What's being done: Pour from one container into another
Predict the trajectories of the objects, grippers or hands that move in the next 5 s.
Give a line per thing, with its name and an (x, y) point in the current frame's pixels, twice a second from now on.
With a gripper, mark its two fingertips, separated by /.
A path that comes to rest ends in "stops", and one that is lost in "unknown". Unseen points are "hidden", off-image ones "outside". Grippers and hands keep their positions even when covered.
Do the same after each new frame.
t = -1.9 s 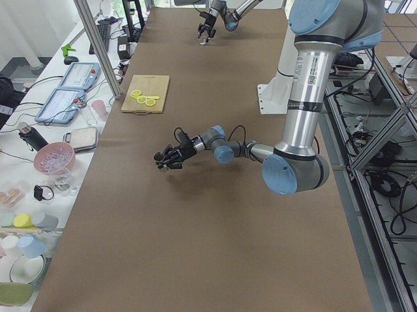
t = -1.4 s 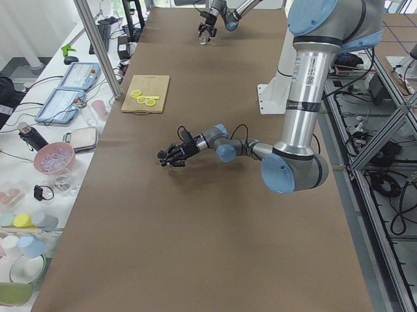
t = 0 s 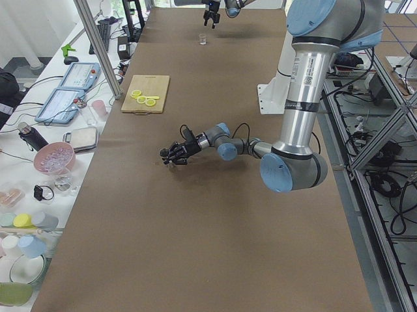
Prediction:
robot's left gripper: (165, 163)/(163, 160) (165, 164)/(163, 160) (167, 167)/(163, 157) (169, 166)/(164, 153) (169, 163)/(164, 149) (171, 162)/(165, 149) (171, 158)/(165, 145) (170, 149)/(164, 135) (171, 142)/(168, 129) (172, 138)/(173, 127) (175, 135)/(180, 124)
robot's right gripper: (213, 29)/(206, 26) (217, 24)/(212, 21) (223, 19)/(221, 16) (226, 13)/(227, 7) (227, 7)/(230, 1) (226, 4)/outside (223, 1)/outside (223, 2)/outside stops

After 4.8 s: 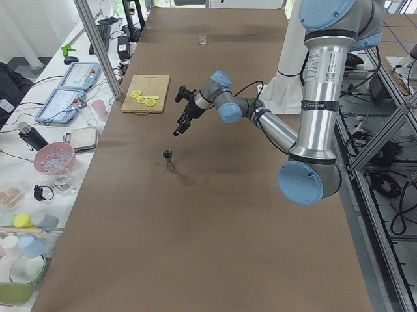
robot's left gripper: (175, 135)/(178, 125) (175, 135)/(184, 125) (164, 147)/(178, 137) (154, 169)/(170, 157) (157, 195)/(170, 176) (174, 219)/(181, 196) (192, 232)/(195, 208) (200, 239)/(201, 214) stops

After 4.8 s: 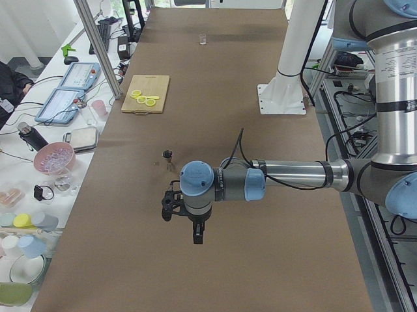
robot's left gripper: (199, 238)/(201, 213) (199, 238)/(201, 213) (199, 238)/(201, 213) (200, 239)/(202, 214) (203, 240)/(204, 215) (206, 243)/(206, 218) (214, 255)/(213, 230) (221, 266)/(219, 240) (216, 259)/(215, 234) (210, 251)/(210, 225) (210, 250)/(210, 224)

